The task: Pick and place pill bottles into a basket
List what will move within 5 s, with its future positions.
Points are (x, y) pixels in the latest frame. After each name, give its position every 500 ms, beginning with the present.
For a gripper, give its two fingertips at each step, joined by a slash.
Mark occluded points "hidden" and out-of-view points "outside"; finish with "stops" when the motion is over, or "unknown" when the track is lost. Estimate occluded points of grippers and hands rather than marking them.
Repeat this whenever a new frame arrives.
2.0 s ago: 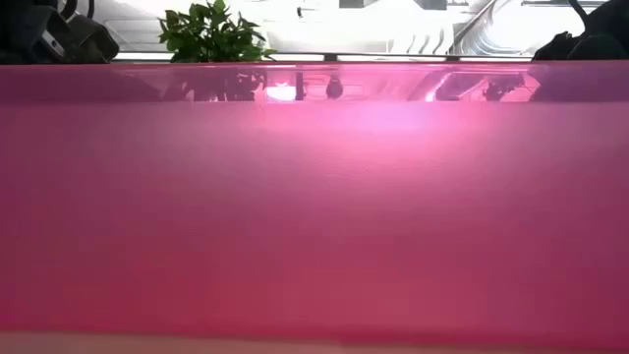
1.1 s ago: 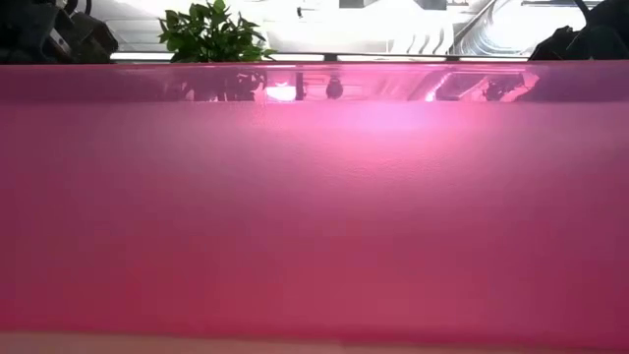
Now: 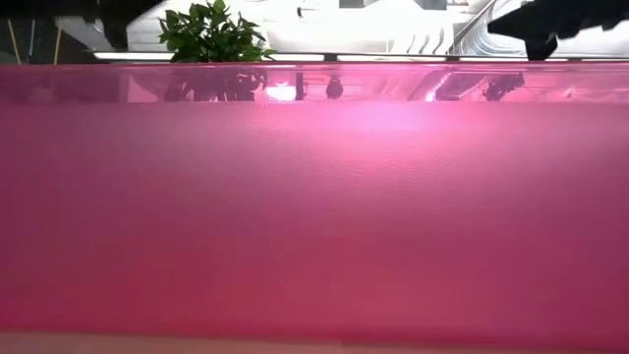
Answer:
robot's right gripper: (487, 28)/(487, 28) outside outside (461, 5)/(461, 6) (455, 22)/(452, 37) (445, 63)/(441, 78) (437, 85)/(433, 100) (438, 106)/(434, 120) (432, 140)/(429, 152) (419, 158)/(419, 168) (416, 158)/(417, 169)

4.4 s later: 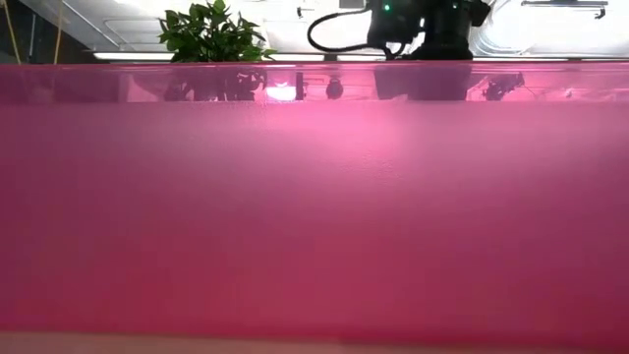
robot's right gripper: (421, 156)/(421, 166) (417, 158)/(417, 169) (418, 163)/(419, 173) (422, 167)/(424, 176) (423, 186)/(425, 194) (424, 196)/(426, 201) (425, 197)/(425, 200) (426, 195)/(426, 200) (435, 191)/(435, 196) (412, 150)/(412, 158) (370, 76)/(371, 88)

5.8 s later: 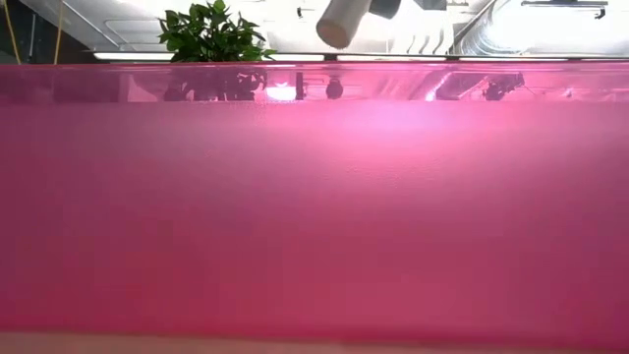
white pill bottle: (345, 12) (354, 0) (358, 22) (385, 69) (420, 93) (429, 85) (400, 106) hidden hidden hidden hidden
robot's right gripper: outside/(350, 9) outside outside/(358, 18) (384, 63)/(385, 84) (422, 64)/(415, 86) (431, 59)/(422, 80) (386, 59)/(390, 83) (404, 122)/(410, 139) (427, 133)/(429, 146) (430, 162)/(433, 173) (420, 163)/(424, 173)

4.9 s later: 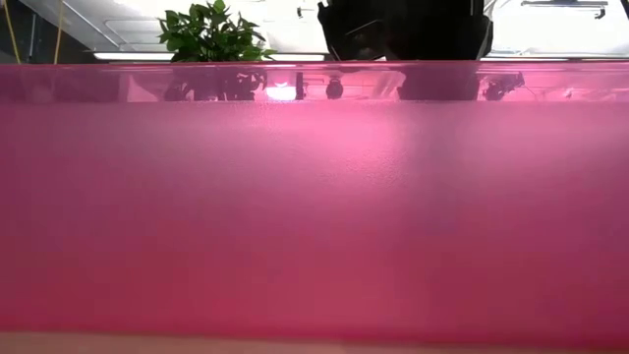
robot's right gripper: (421, 163)/(424, 173) (412, 164)/(417, 174) (404, 180)/(409, 191) (397, 183)/(403, 194) (397, 188)/(407, 201) (398, 181)/(408, 198) (399, 148)/(409, 172) (376, 95)/(388, 130) (283, 1)/(302, 37) (321, 47)/(342, 62) (365, 78)/(385, 85)

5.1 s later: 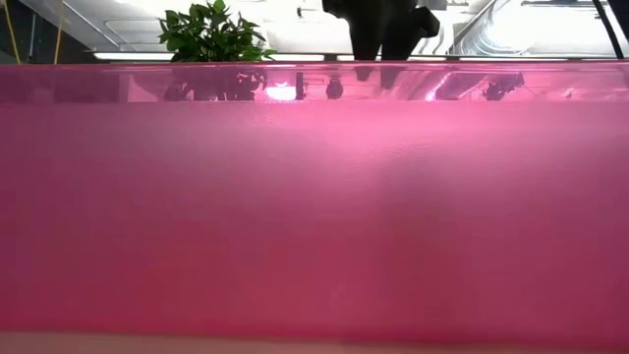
robot's right gripper: (367, 82)/(387, 88) (361, 100)/(380, 100) (356, 56)/(372, 60) (384, 21)/(395, 42) (453, 65)/(459, 87) (480, 92)/(482, 113) (487, 98)/(479, 120) (450, 116)/(442, 131) (414, 138)/(410, 151) (393, 140)/(393, 153) (391, 151)/(391, 162)

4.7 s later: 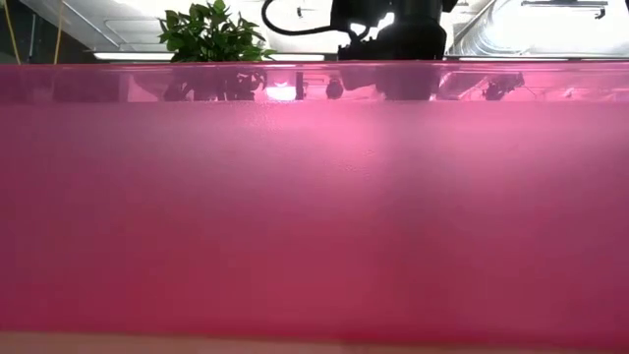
white pill bottle: hidden hidden hidden hidden hidden hidden hidden hidden (371, 126) (358, 63) (364, 13)
robot's right gripper: (392, 150)/(392, 162) (389, 152)/(390, 162) (392, 173)/(393, 181) (392, 183)/(393, 191) (394, 183)/(394, 189) (395, 183)/(395, 189) (399, 183)/(399, 189) (394, 168)/(394, 175) (370, 101)/(371, 111) (362, 39)/(363, 53) outside

